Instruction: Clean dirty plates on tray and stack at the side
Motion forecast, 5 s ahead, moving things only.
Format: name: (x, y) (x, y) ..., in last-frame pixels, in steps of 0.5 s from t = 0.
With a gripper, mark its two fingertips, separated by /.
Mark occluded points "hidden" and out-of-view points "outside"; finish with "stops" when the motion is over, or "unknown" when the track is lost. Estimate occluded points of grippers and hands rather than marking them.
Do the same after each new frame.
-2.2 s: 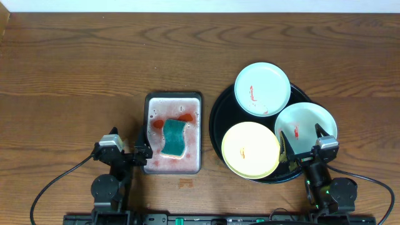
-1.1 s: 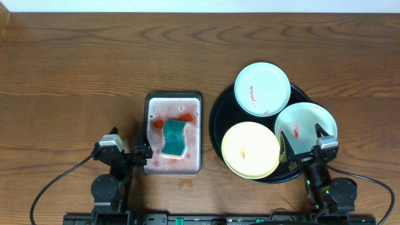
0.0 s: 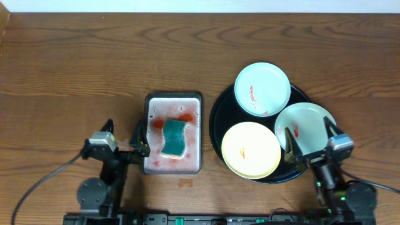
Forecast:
robot's left gripper: (112, 120)/(141, 121) (125, 113)/(152, 111) (143, 130)/(167, 126) (157, 141)/(181, 140) (176, 138)/(178, 138) (161, 135)/(179, 134) (174, 140)/(175, 140) (173, 132)/(174, 132) (167, 132)/(182, 132) (172, 141)/(179, 142) (172, 138)/(174, 138)
robot's right gripper: (287, 128)/(323, 118) (287, 103)/(322, 98) (274, 107)/(303, 102) (263, 126)/(285, 124) (256, 130)/(279, 127) (257, 130)/(280, 127) (260, 132)/(282, 132) (266, 156)/(282, 157) (266, 161)/(279, 163) (260, 152)/(277, 155) (259, 154)/(275, 157)

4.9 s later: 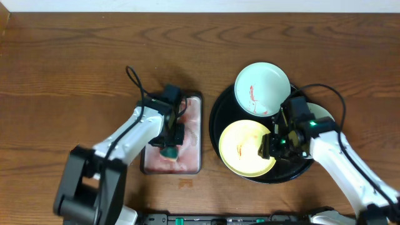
green and yellow sponge: (171, 142) (177, 134) (183, 130) (189, 130) (201, 132) (224, 138) (236, 140) (231, 137) (244, 129) (255, 134) (248, 136)
yellow plate: (248, 148) (248, 146) (248, 145) (247, 144) (247, 143) (248, 143) (247, 143) (245, 142) (245, 137) stops
mint plate with red blot: (306, 130) (306, 130) (305, 129) (304, 127) (303, 123) (300, 117) (299, 114) (300, 118) (302, 123) stops
mint plate with red streak: (262, 89) (262, 89) (262, 89) (261, 88) (258, 87) (251, 86) (248, 86) (252, 85) (259, 84) stops
round black tray: (263, 133) (263, 133) (263, 132) (262, 130) (261, 129) stops
robot's left gripper: (172, 143)/(173, 143) (180, 130)/(181, 130) (184, 131)/(186, 131) (192, 132)/(194, 132) (193, 131)/(194, 131) (219, 132)/(221, 132) (247, 145)/(249, 146) (226, 140)/(228, 140) (246, 128)/(247, 128) (264, 139)/(265, 139) (243, 139)/(244, 139)
robot's right gripper: (259, 153)/(276, 156) (260, 149)/(273, 151) (264, 144)/(276, 146) (271, 158)/(278, 160) (272, 146)/(272, 146) (274, 140)/(274, 140) stops

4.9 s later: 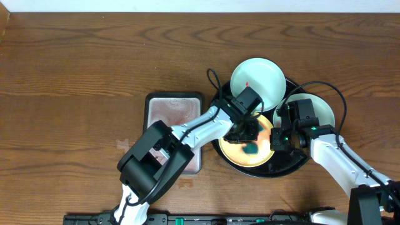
green and yellow sponge: (252, 137) (230, 131) (248, 136) (245, 138) (222, 128) (198, 125) (170, 135) (169, 138) stops
yellow plate: (247, 139) (246, 138) (247, 139) (247, 141) (246, 141) (248, 140) (259, 133) (263, 127) stops
robot's left gripper: (250, 141)/(251, 141) (227, 131)/(229, 131) (251, 130)/(253, 130) (246, 143)/(248, 143) (224, 129)/(226, 130) (193, 117)/(195, 116) (161, 131)/(176, 128) (155, 127)/(179, 123) (152, 127)/(180, 123) stops
robot's right gripper: (275, 140)/(275, 140) (274, 140)/(274, 140) (275, 140)/(275, 140) (276, 141)/(276, 141) (274, 142)/(274, 142) (275, 143)/(275, 143) (289, 127)/(289, 127) (289, 115)/(289, 115) (281, 118)/(281, 118) stops

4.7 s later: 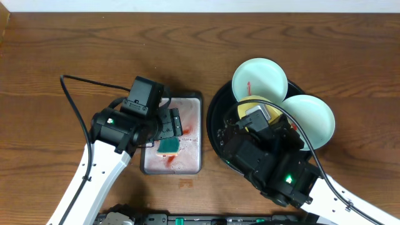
yellow plate: (261, 125) (261, 125) (261, 125) (262, 125) (264, 122) (315, 97) (374, 100) (368, 112) (365, 115) stops
mint plate with red blot: (304, 122) (304, 122) (304, 122) (304, 122) (304, 122) (304, 122) (304, 122) (304, 122) (304, 122) (303, 122) (288, 127)
robot's right gripper: (283, 116)/(283, 116) (283, 116)/(283, 116) (283, 117)/(283, 117) (283, 117)/(283, 117) (294, 116)/(294, 116) (358, 106)/(358, 106) (398, 127)/(398, 127) (387, 112)/(395, 125) (326, 109)/(342, 116) (330, 126)/(331, 126) (328, 136)/(328, 136)

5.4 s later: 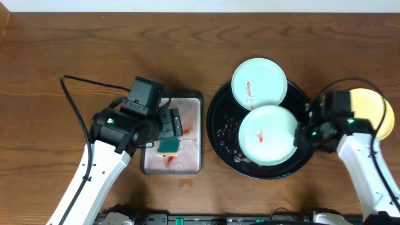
green and yellow sponge: (169, 139) (169, 139) (170, 140) (171, 139) (170, 138) (170, 139) (172, 139) (175, 136) (192, 129) (231, 130) (251, 138)
mint plate with red blot: (269, 135) (257, 140) stops
robot's left gripper: (152, 127)/(180, 123) (152, 128)/(180, 123) (159, 142)/(176, 140) (171, 148)/(173, 147) (162, 128)/(178, 126) (167, 130)/(173, 129) (166, 135)/(181, 133) (172, 141)/(174, 140) (191, 122)/(192, 122) (234, 126)/(236, 126) (255, 143)/(256, 143)
robot's right gripper: (298, 139)/(298, 139) (284, 131)/(293, 132) (279, 129)/(288, 129) (277, 130)/(286, 130) (277, 130)/(286, 130) (277, 130)/(285, 130) (277, 131)/(286, 131) (280, 130)/(288, 130) (281, 138)/(288, 139) (282, 141)/(282, 141) (281, 141)/(281, 141)

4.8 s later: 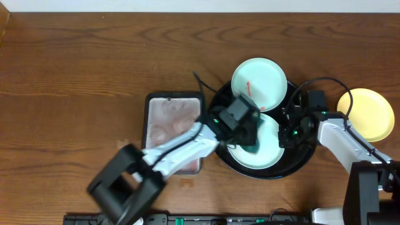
green and yellow sponge: (251, 136) (248, 139) (240, 134) (255, 138) (262, 146) (239, 139) (235, 132) (247, 136) (260, 141) (239, 135) (218, 130)
robot's left gripper: (255, 137)/(256, 137) (240, 141)/(241, 141) (242, 134)/(243, 134) (263, 138)/(264, 138) (264, 151)/(265, 151) (235, 142)/(236, 142) (227, 133)/(228, 133) (256, 133)/(257, 133) (261, 143)/(262, 143) (228, 140)/(229, 140) (226, 131)/(228, 131)

